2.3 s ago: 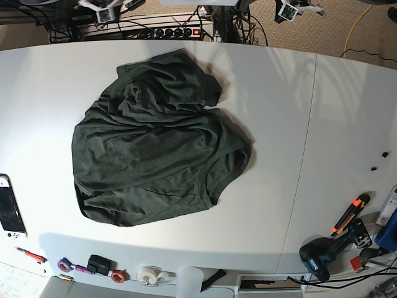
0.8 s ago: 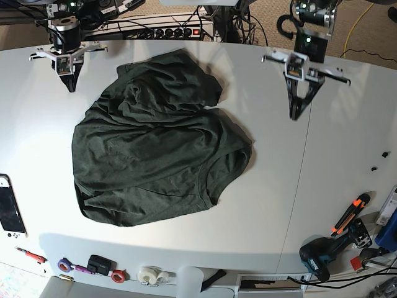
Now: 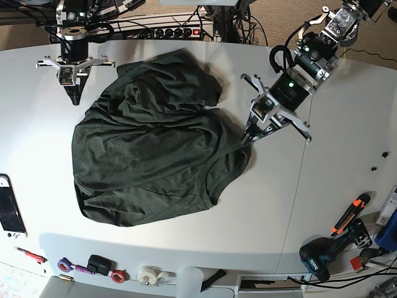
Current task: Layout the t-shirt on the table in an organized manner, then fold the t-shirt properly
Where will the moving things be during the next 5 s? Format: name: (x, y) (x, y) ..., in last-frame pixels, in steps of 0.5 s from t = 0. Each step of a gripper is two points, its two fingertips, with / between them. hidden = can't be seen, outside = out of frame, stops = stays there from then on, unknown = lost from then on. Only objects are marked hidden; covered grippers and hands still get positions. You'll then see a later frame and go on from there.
dark green t-shirt: (156, 142) (156, 142) (156, 142) (156, 142) (149, 141) (138, 133) (133, 124) stops
robot's left gripper: (248, 147)/(247, 146) (247, 144)/(233, 132) (271, 154)/(258, 151) (247, 148)/(234, 145) (230, 163)/(229, 163) (132, 225)/(131, 224) (63, 139)/(62, 130) (101, 191)/(82, 164) (136, 197)/(117, 173) (138, 196)/(119, 172) (188, 185)/(169, 165)
robot's right gripper: (79, 98)/(79, 98) (88, 101)/(88, 101) (91, 100)/(91, 100) (94, 99)/(93, 99) (93, 99)/(93, 99) (56, 92)/(56, 92) (10, 65)/(10, 64) (44, 75)/(42, 75) (66, 95)/(58, 84) (87, 105)/(80, 95) (83, 159)/(82, 158)

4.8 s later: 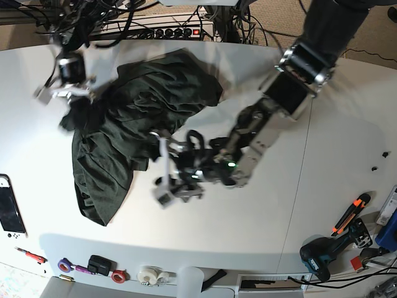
dark green t-shirt: (131, 122) (131, 127) (112, 151) (116, 154) (120, 156) (124, 159) (133, 169) (143, 179) (143, 175) (143, 173) (144, 171)
robot's left gripper: (157, 185)/(138, 162) (212, 170)/(197, 155) (222, 143)/(209, 129) (201, 133)/(188, 113) (176, 136)/(162, 113) (171, 133)/(170, 132) (210, 234)/(210, 234) (269, 260)/(249, 246) (246, 177)/(234, 159) (234, 178)/(219, 163) (222, 176)/(212, 168)
robot's right gripper: (89, 125)/(88, 125) (97, 206)/(95, 206) (38, 265)/(37, 264) (70, 276)/(69, 275) (71, 274)/(70, 274) (72, 274)/(70, 273) (75, 268)/(73, 267) (75, 268)/(74, 267) (73, 264)/(71, 263) (72, 255)/(70, 254) (74, 249)/(73, 248)

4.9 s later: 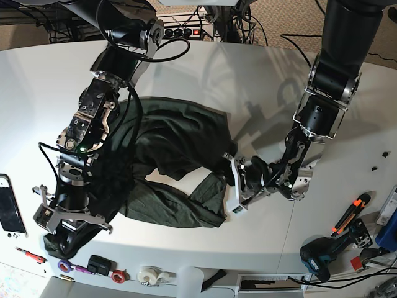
dark green t-shirt: (143, 171) (146, 173) (150, 175) (192, 179) (190, 177) (186, 177) (180, 180) (162, 213) (179, 208) (192, 181) (181, 157)
robot's left gripper: (227, 181)/(216, 173) (215, 167)/(214, 166) (257, 219)/(256, 219) (321, 221)/(320, 221) (334, 218)/(333, 218) (319, 174)/(319, 173) (254, 259)/(253, 258) outside (322, 280)/(321, 280) (339, 212)/(339, 212) (336, 138)/(336, 138)
robot's right gripper: (74, 249)/(73, 248) (76, 245)/(74, 244) (62, 202)/(61, 201) (57, 170)/(56, 169) (57, 178)/(56, 177) (75, 136)/(74, 135) (77, 179)/(76, 178) outside (83, 232)/(81, 232) (61, 138)/(60, 138) (46, 103)/(45, 103)

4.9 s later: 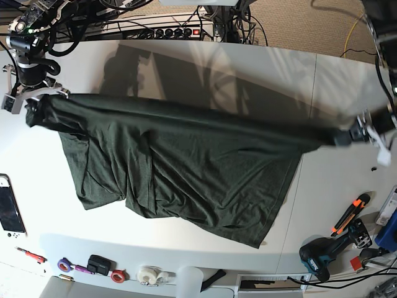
dark green t-shirt: (181, 159) (182, 151) (181, 145) stops
robot's left gripper: (339, 150)/(339, 151) (326, 123)/(322, 124) (355, 148)/(349, 146) (376, 199)/(368, 195) (216, 223)/(204, 214) (172, 198)/(161, 195) (156, 196)/(145, 192) (161, 171)/(151, 167) (157, 169)/(148, 165) (153, 171)/(143, 165) (144, 159)/(135, 152)
robot's right gripper: (44, 106)/(43, 106) (56, 99)/(43, 95) (43, 112)/(30, 107) (63, 116)/(50, 112) (97, 80)/(87, 74) (99, 80)/(89, 75) stops

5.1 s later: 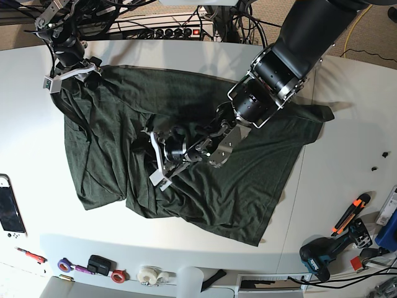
robot's left gripper: (143, 159)/(134, 152) (135, 168)/(134, 168) (99, 177)/(99, 176) (111, 131)/(111, 130) (132, 115)/(129, 90) (182, 175)/(167, 161) (165, 181)/(150, 169) (182, 188)/(168, 174) (178, 191)/(177, 190) (137, 209)/(136, 208) (211, 252)/(210, 251)

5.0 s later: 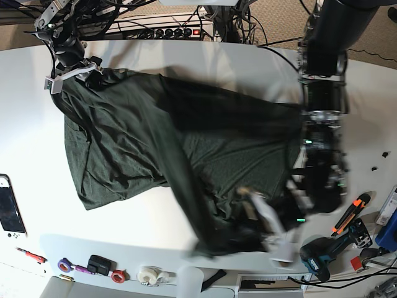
dark green t-shirt: (184, 147) (184, 143) (183, 142) (181, 142) (181, 142) (181, 142) (181, 142) (181, 142) (180, 141) (175, 138) (170, 136)
robot's left gripper: (211, 252)/(210, 251) (292, 219)/(291, 218) (311, 168)/(311, 167) (304, 140)/(303, 139) (306, 141)/(298, 138) (307, 146)/(299, 142) (308, 161)/(298, 157) (308, 166)/(298, 161) (308, 165)/(298, 160) (324, 140)/(315, 135) (327, 116)/(314, 115)
robot's right gripper: (101, 81)/(90, 76) (101, 81)/(90, 76) (101, 81)/(90, 76) (101, 81)/(90, 76) (102, 82)/(91, 78) (87, 101)/(70, 98) (62, 66)/(53, 56) (87, 69)/(81, 60) (84, 72)/(83, 72) (58, 71)/(57, 70) (51, 68)/(50, 68)

